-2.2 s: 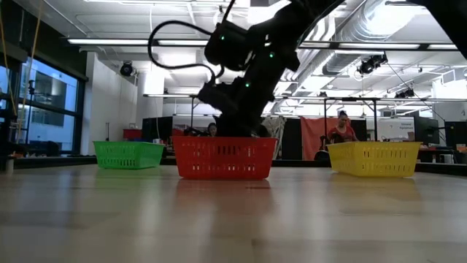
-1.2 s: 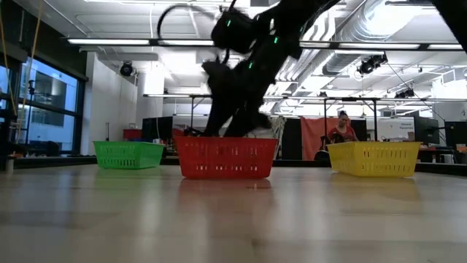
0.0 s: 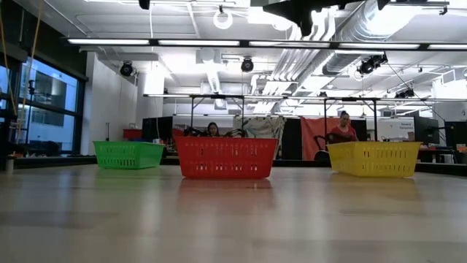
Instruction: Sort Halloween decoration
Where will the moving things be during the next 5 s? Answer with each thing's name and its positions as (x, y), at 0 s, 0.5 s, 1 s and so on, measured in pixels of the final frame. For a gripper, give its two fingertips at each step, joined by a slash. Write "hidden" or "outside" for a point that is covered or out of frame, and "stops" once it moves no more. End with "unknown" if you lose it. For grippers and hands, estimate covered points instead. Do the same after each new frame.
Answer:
small red decoration: hidden hidden hidden hidden hidden hidden hidden hidden hidden (208, 5) (221, 2)
robot's left gripper: outside outside outside (101, 42)/(97, 16) outside outside outside outside (138, 22)/(138, 22) (209, 8)/(209, 8) (220, 5)/(220, 5)
robot's right gripper: outside/(263, 10) outside/(263, 9) outside/(263, 9) outside/(263, 10) (262, 2)/(264, 18) (263, 6)/(264, 21) (263, 8)/(265, 23) (263, 10)/(265, 25) (263, 10)/(265, 25) outside outside

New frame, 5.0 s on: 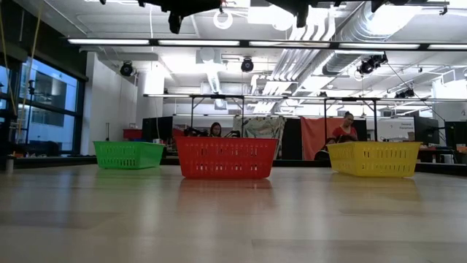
small red decoration: (222, 2) (222, 2) (227, 12) (235, 93) hidden hidden hidden hidden hidden hidden hidden
robot's left gripper: (220, 5)/(220, 5) (220, 4)/(220, 4) (224, 16)/(224, 16) (234, 98)/(234, 98) (226, 159)/(226, 159) (223, 167)/(223, 167) (223, 118)/(226, 112) outside outside stops

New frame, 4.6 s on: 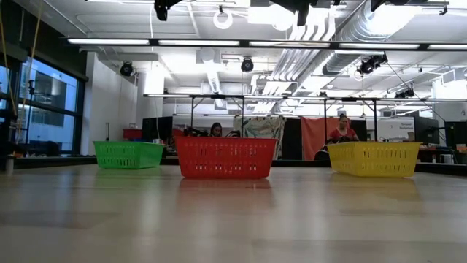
robot's left gripper: outside outside outside (199, 2)/outside (198, 3)/outside (198, 4)/outside (198, 4)/outside (198, 2)/outside outside (192, 1)/outside outside
robot's right gripper: outside outside/(262, 1) (274, 49)/(283, 61) (323, 129)/(337, 134) (334, 161)/(348, 163) (339, 165)/(354, 166) (342, 169)/(350, 169) (346, 168)/(346, 168) (313, 127)/(313, 127) (259, 49)/(259, 49) outside

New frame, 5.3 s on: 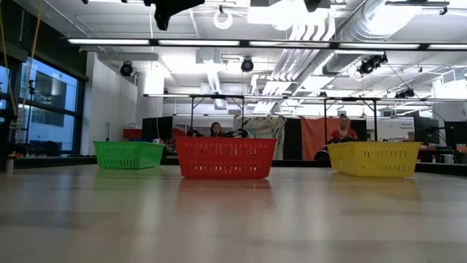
robot's left gripper: (205, 1)/outside outside (207, 0)/outside (207, 0)/outside outside outside outside outside stops
robot's right gripper: outside outside outside outside outside (224, 82)/(224, 82) (236, 158)/(236, 158) (236, 163)/(238, 164) (220, 129)/(234, 138) (260, 56)/(267, 67) (290, 17)/(291, 34)

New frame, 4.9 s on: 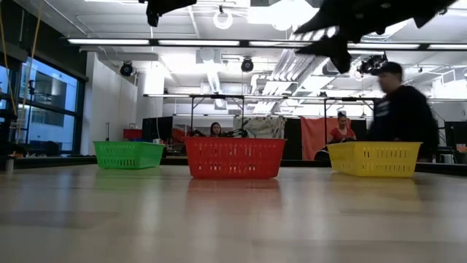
robot's left gripper: (196, 1)/outside outside outside (196, 1)/outside (169, 1)/outside outside outside outside outside outside outside
robot's right gripper: (293, 38)/(295, 54) outside outside outside outside outside/(286, 5) outside/(286, 7) outside/(286, 12) outside/(286, 12) (288, 1)/(287, 16) (289, 2)/(287, 16)

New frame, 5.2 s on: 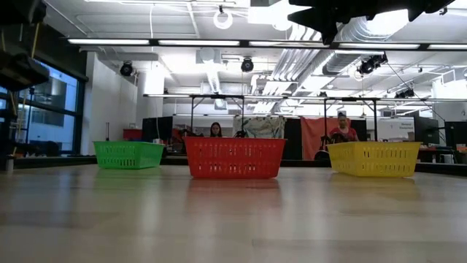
robot's right gripper: (289, 3)/(287, 18) (289, 6)/(287, 20) (289, 6)/(287, 20) (289, 6)/(287, 20) (289, 6)/(287, 20) (289, 6)/(287, 20) (289, 6)/(287, 20) (289, 6)/(287, 20) (289, 5)/(287, 21) outside outside

